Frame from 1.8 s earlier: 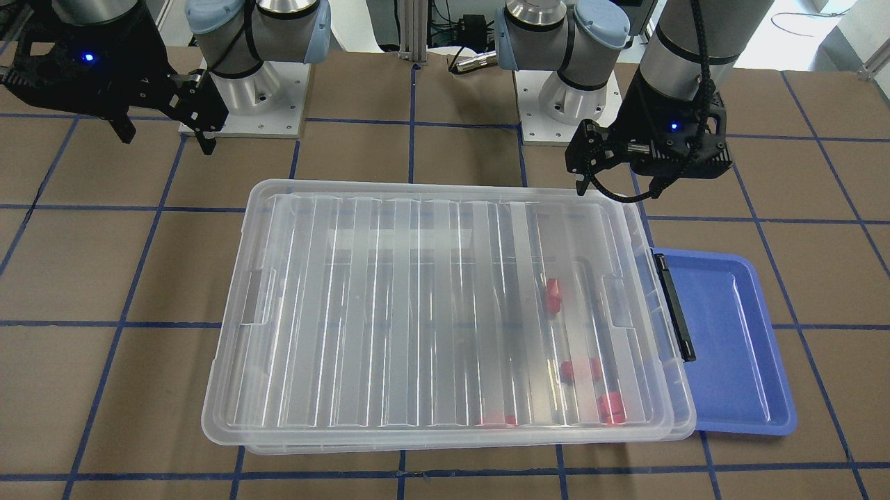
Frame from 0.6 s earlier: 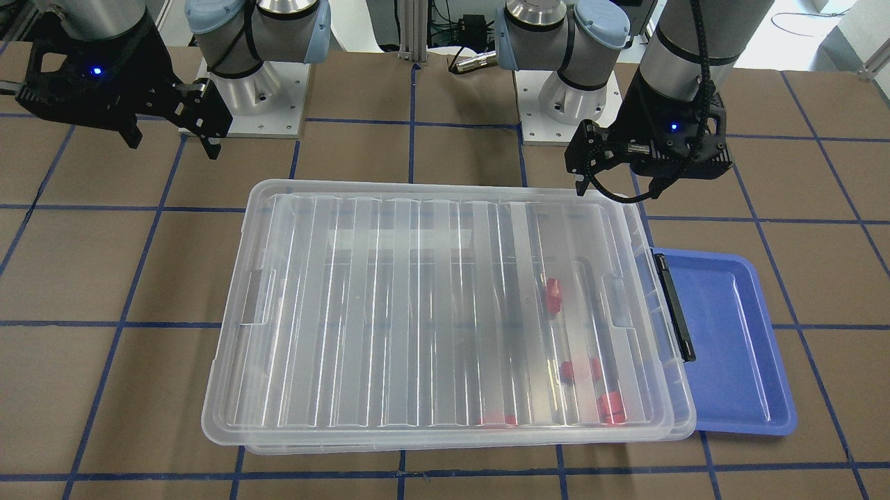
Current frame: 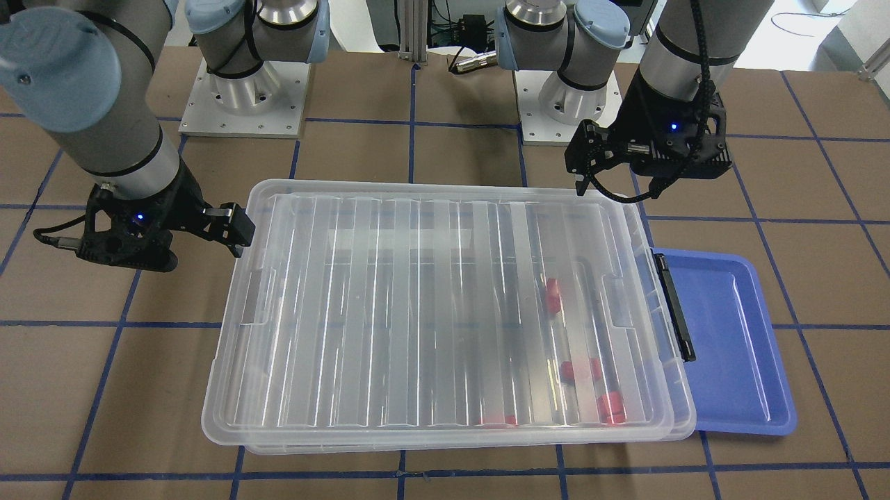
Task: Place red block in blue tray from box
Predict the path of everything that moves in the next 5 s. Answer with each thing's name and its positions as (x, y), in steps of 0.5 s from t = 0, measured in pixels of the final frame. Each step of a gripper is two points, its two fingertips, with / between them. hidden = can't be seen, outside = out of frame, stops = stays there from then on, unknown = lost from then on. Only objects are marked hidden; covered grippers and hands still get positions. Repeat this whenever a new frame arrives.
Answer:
clear plastic box lid: (448, 310) (448, 310) (448, 310) (447, 310) (438, 310) (415, 311) (393, 312) (373, 312) (353, 312) (332, 312) (320, 312)
robot's right gripper: (239, 251)/(173, 242) (256, 282)/(194, 278) (253, 289)/(191, 285) (248, 291)/(186, 286) (240, 292)/(177, 287) (212, 296)/(148, 292) (192, 299)/(128, 294) (166, 299)/(101, 295) (140, 297)/(73, 294) (129, 296)/(61, 294) (109, 293)/(41, 292)

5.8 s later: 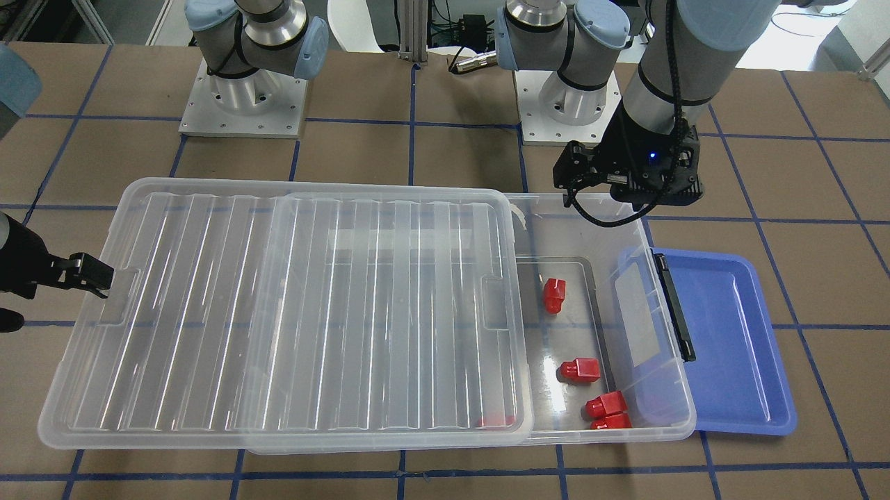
red block: (553, 294) (553, 294) (553, 294) (553, 294) (553, 294) (553, 294) (554, 294) (554, 294) (555, 294) (576, 276) (598, 257)
robot's left gripper: (622, 219)/(562, 214) (608, 242)/(552, 235) (595, 263)/(543, 255) (589, 273)/(539, 265) (587, 281)/(537, 274) (583, 288)/(535, 282) (580, 288)/(533, 282) (575, 294)/(532, 289) (562, 296)/(545, 294) (571, 284)/(552, 282) (607, 253)/(586, 250)
robot's right gripper: (95, 275)/(23, 274) (82, 212)/(5, 204) (93, 204)/(18, 192) (94, 201)/(19, 189) (113, 188)/(36, 178) (128, 189)/(50, 180) stops

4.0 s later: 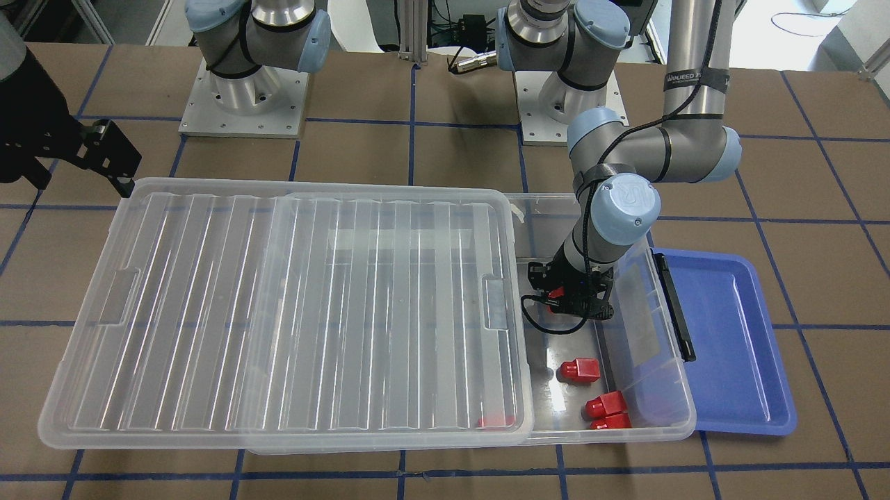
red block: (555, 294) (576, 275) (601, 256) (666, 259) (720, 283) (735, 310) (723, 327) (718, 329) (712, 330) stops
robot's left gripper: (562, 296)/(545, 294) (571, 283)/(553, 281) (610, 252)/(588, 249) (693, 245)/(670, 241) (746, 273)/(725, 268) (742, 311)/(724, 306) (723, 328)/(705, 323) (731, 332)/(697, 324) (758, 314)/(707, 301) (756, 271)/(696, 255) (690, 235)/(624, 223)
robot's right gripper: (127, 192)/(49, 183) (127, 192)/(48, 183) (124, 191)/(45, 182) (123, 190)/(44, 182) (123, 190)/(44, 181) (123, 191)/(45, 182) (124, 191)/(45, 182) (124, 192)/(45, 183) (124, 213)/(48, 204) (76, 252)/(5, 244) (64, 275)/outside

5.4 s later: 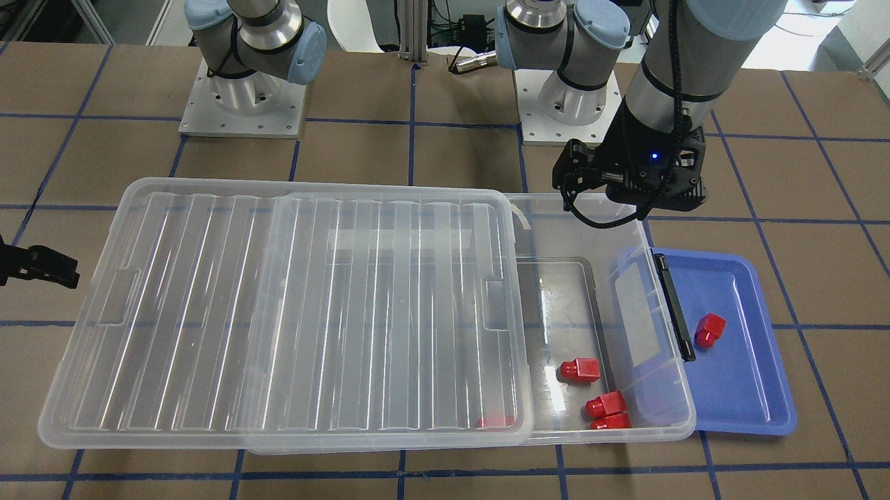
clear plastic box lid: (303, 311) (309, 311) (315, 311) (331, 311) (378, 313) (417, 314) (436, 314) (447, 314) stops
robot's left gripper: (637, 215)/(571, 207) (631, 210)/(565, 203) (644, 207)/(577, 202) (650, 205)/(583, 200) stops
robot's right gripper: (73, 281)/(7, 277) (88, 283)/(24, 280) (101, 284)/(37, 283) (131, 288)/(66, 290) (171, 293)/(105, 295) (207, 293)/(142, 294) (222, 291)/(158, 293) (230, 291)/(165, 294) (213, 280)/(141, 282) (219, 209)/(143, 203) (234, 179)/(158, 173)

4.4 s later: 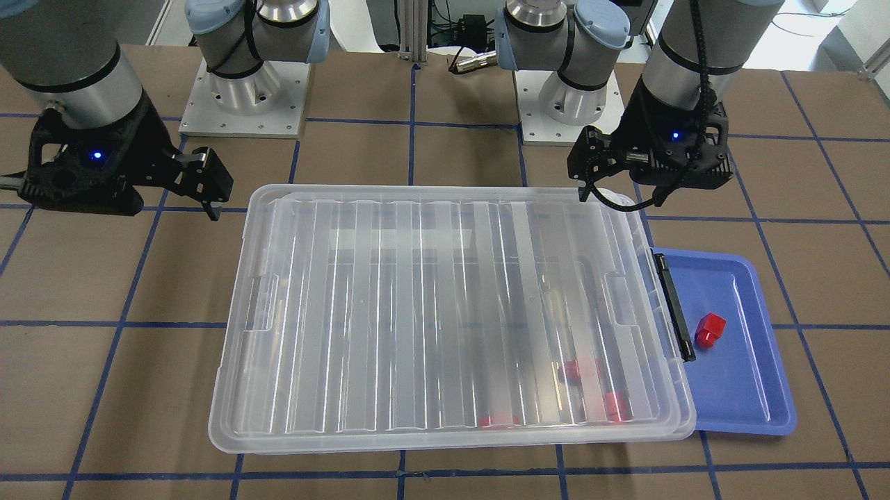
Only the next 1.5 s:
robot's right gripper: (214, 217)/(137, 212) (234, 179)/(159, 173) (229, 180)/(153, 174) (223, 180)/(147, 173)

